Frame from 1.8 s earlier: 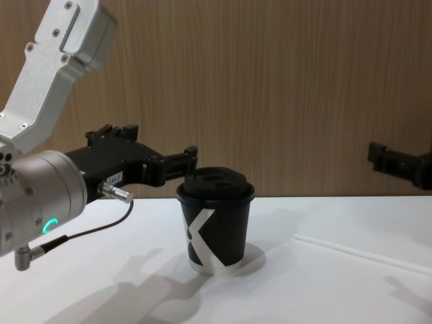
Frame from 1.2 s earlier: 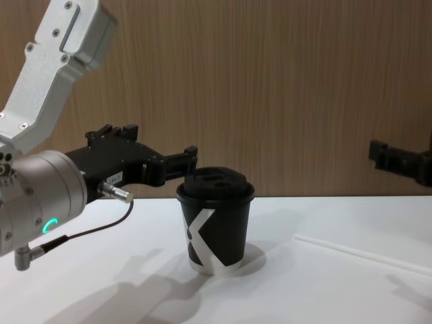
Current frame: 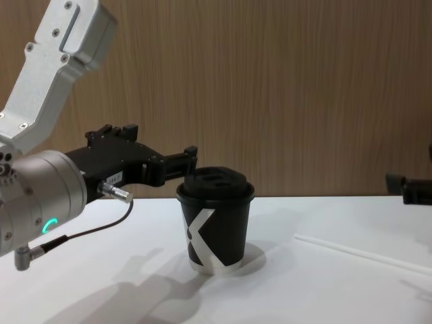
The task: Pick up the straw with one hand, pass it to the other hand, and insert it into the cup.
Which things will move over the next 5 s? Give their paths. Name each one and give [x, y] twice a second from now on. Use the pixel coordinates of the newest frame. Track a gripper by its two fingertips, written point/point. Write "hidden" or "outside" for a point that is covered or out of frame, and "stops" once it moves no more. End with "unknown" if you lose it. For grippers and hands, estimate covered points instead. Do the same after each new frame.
right gripper: [391, 184]/[431, 154] [397, 207]/[431, 173] [391, 228]/[425, 194] [387, 242]/[419, 208] [389, 244]/[418, 211] [394, 247]/[421, 216] [394, 256]/[421, 224] [393, 263]/[419, 232] [391, 267]/[414, 240] [398, 265]/[409, 251] [408, 263]/[411, 257]

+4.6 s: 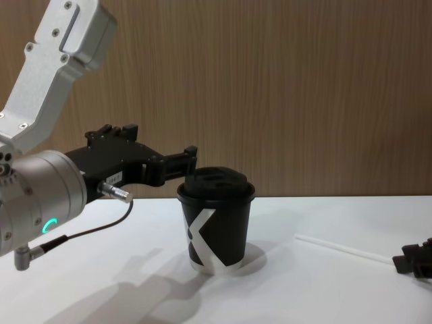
white straw: [378, 258] [386, 257] [384, 250] [370, 192] [355, 135] [333, 91] [308, 71] [292, 58] [289, 55] [286, 52] [286, 52]
left gripper: [192, 151]/[132, 130] [192, 151]/[132, 130] [192, 151]/[132, 130] [192, 151]/[132, 130] [192, 151]/[132, 130] [192, 151]/[132, 130] [191, 149]/[131, 128] [194, 131]/[134, 115] [201, 89]/[143, 86] [208, 47]/[153, 56] [221, 6]/[171, 48]
right gripper: [400, 265]/[408, 253] [410, 263]/[412, 259] [408, 256]/[410, 252] [393, 199]/[395, 196] [377, 143]/[379, 140] [354, 101]/[357, 97] [332, 83]/[335, 80] [318, 71]/[321, 68] [315, 67]/[318, 65] [313, 64]/[315, 61] [313, 64]/[315, 61]

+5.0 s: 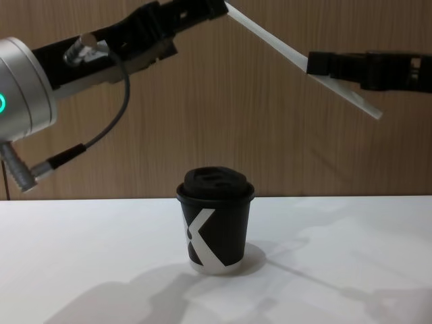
white straw: [286, 52] [286, 52] [286, 52] [286, 52] [286, 52] [286, 52] [286, 53] [287, 54] [287, 55] [276, 62] [262, 54]
left gripper: [221, 6]/[171, 48] [212, 1]/[186, 42] [214, 0]/[198, 45] [224, 0]/[208, 52] [236, 0]/[218, 55] [250, 0]/[232, 54] [253, 3]/[238, 45] [250, 8]/[238, 33] [246, 13]/[238, 21] [237, 13]/[229, 22] [225, 4]/[217, 6]
right gripper: [313, 64]/[315, 61] [313, 64]/[315, 61] [313, 64]/[315, 61] [313, 64]/[315, 61] [313, 64]/[315, 61] [313, 64]/[315, 61] [313, 64]/[315, 61] [313, 63]/[315, 61] [313, 63]/[315, 60] [301, 63]/[317, 61] [293, 65]/[324, 60]

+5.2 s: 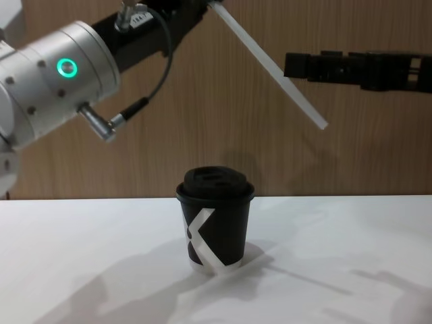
white straw: [257, 50] [229, 49] [194, 57] [185, 67] [185, 72] [190, 80] [193, 86] [197, 88] [199, 94] [200, 101] [202, 108]
left gripper: [220, 0]/[213, 0] [198, 0]/[190, 0] [180, 0]/[173, 0] [175, 0]/[168, 1] [178, 1]/[170, 3] [183, 6]/[174, 9] [187, 13]/[178, 16] [191, 18]/[182, 21] [196, 28]/[185, 31] [201, 43]/[187, 46] [206, 59]/[189, 61]

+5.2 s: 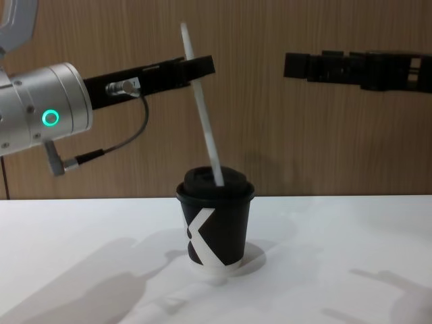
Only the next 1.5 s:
white straw: [203, 111] [212, 156] [213, 163] [213, 163]
left gripper: [209, 65]/[190, 67] [219, 65]/[180, 70] [224, 57]/[171, 64] [217, 57]/[157, 64]

